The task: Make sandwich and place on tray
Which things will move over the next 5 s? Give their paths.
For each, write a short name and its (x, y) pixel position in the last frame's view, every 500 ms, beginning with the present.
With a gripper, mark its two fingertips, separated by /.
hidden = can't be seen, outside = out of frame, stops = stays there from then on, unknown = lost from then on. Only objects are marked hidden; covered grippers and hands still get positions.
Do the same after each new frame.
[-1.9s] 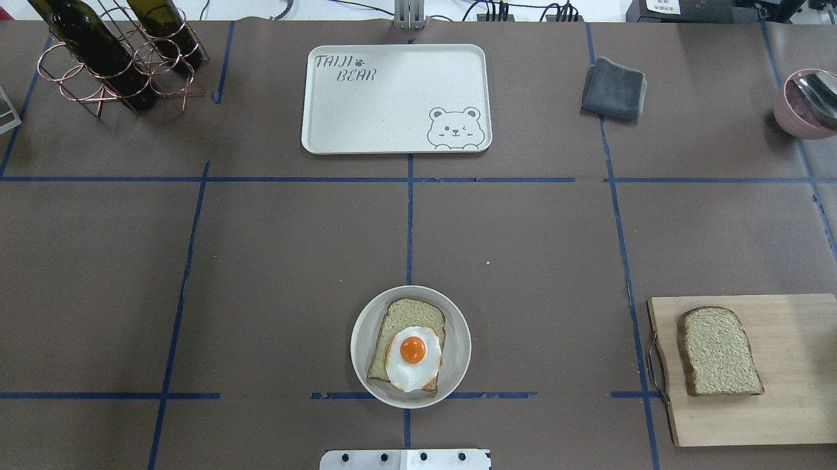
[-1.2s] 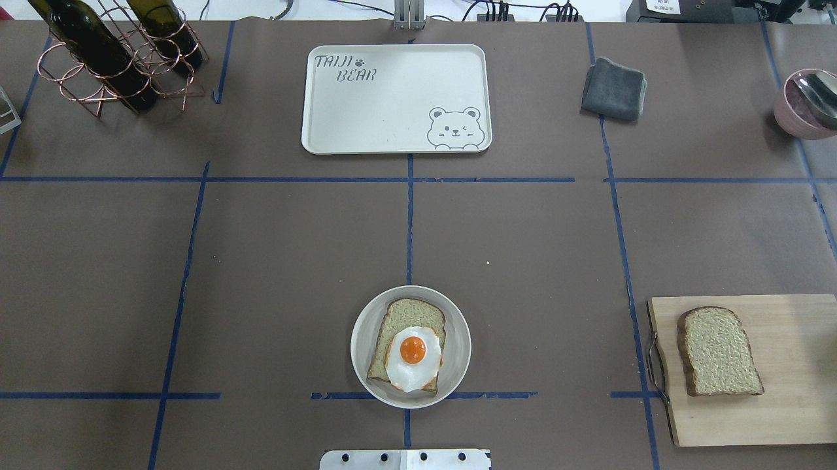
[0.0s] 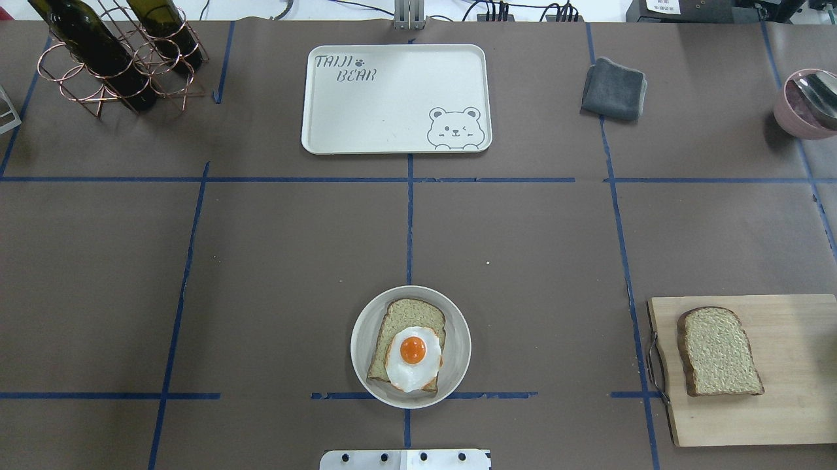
robot's right gripper: outside outside outside outside (769, 284)/(809, 283) (731, 319)/(766, 316) (741, 339)/(767, 335) (735, 341)/(760, 337) (726, 340)/(750, 336) (730, 341)/(742, 339) (734, 341)/(736, 340)

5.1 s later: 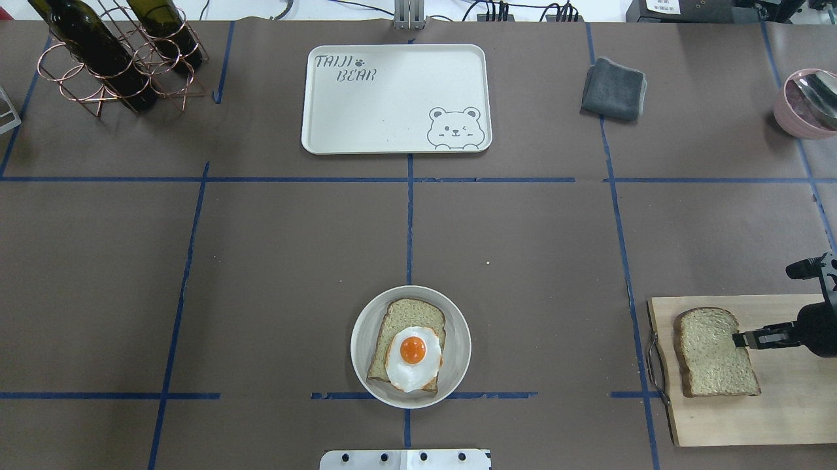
brown-crusted bread slice: (714, 354) (686, 356) (585, 332) (475, 306) (410, 322) (404, 333) stops
robot's right gripper: (733, 341)/(735, 340) (708, 341)/(710, 341) (629, 301)/(630, 301) (503, 271)/(504, 271) (429, 311)/(431, 312) (428, 326)/(430, 326) (428, 319)/(450, 320) (472, 257)/(521, 263) (581, 202)/(630, 196) (750, 189)/(793, 172) outside

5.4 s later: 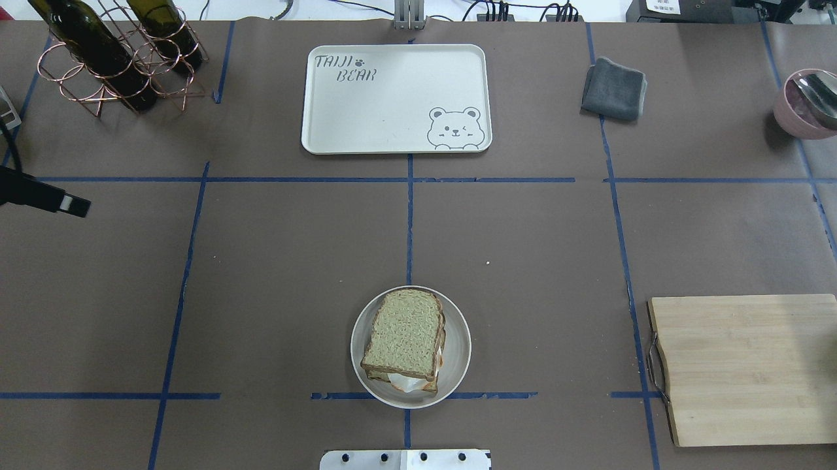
brown-crusted bread slice: (404, 334) (404, 334) (404, 334) (404, 334) (404, 334) (404, 334) (404, 334) (404, 334) (404, 331) (400, 308) (379, 233)
round white plate: (411, 346) (411, 346) (411, 346) (411, 346) (411, 346) (411, 346) (411, 346) (412, 347) (412, 344) (408, 322) (387, 247)
pale bread slice: (408, 345) (408, 345) (408, 345) (408, 345) (408, 345) (408, 345) (408, 345) (408, 346) (408, 343) (404, 321) (384, 247)
fried egg: (413, 358) (413, 358) (413, 358) (413, 358) (413, 358) (413, 358) (413, 358) (413, 359) (413, 356) (409, 333) (389, 258)
robot's left gripper: (46, 193)/(85, 208) (180, 250)/(228, 253) (288, 280)/(337, 277) (308, 291)/(349, 287) (325, 301)/(346, 298) (336, 327)/(359, 323) (344, 345)/(364, 342) (348, 350)/(363, 348) (357, 351)/(358, 350) (353, 331)/(354, 331) (327, 261)/(329, 260)

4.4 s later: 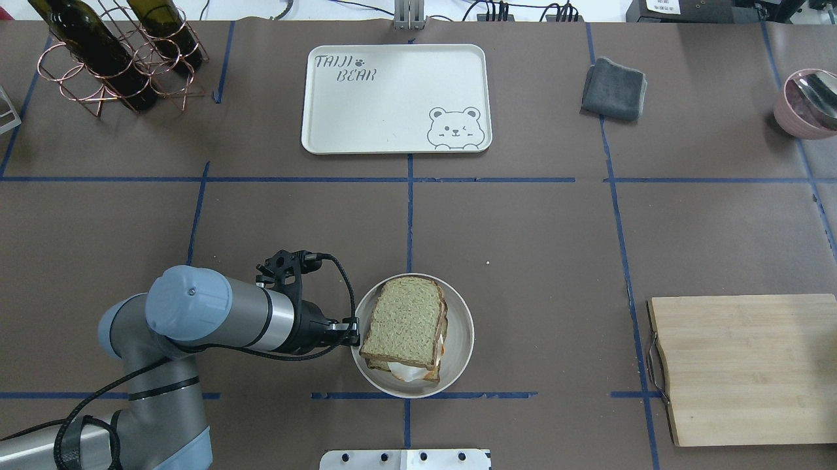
brown-crusted bread slice: (404, 322) (383, 247) (372, 170) (385, 109) (393, 76) stops
round white plate: (412, 336) (391, 261) (379, 186) (390, 125) (398, 92) stops
pale bread slice: (408, 334) (387, 261) (376, 187) (387, 128) (394, 97) stops
fried egg: (413, 347) (393, 272) (381, 196) (392, 135) (399, 102) stops
robot's left gripper: (355, 339)/(357, 338) (330, 276)/(332, 276) (320, 191)/(322, 191) (338, 129)/(339, 128) (347, 98)/(349, 98) (347, 90)/(350, 89) (334, 90)/(369, 81) (289, 104)/(334, 99) (184, 132)/(232, 142) outside/(39, 172) outside

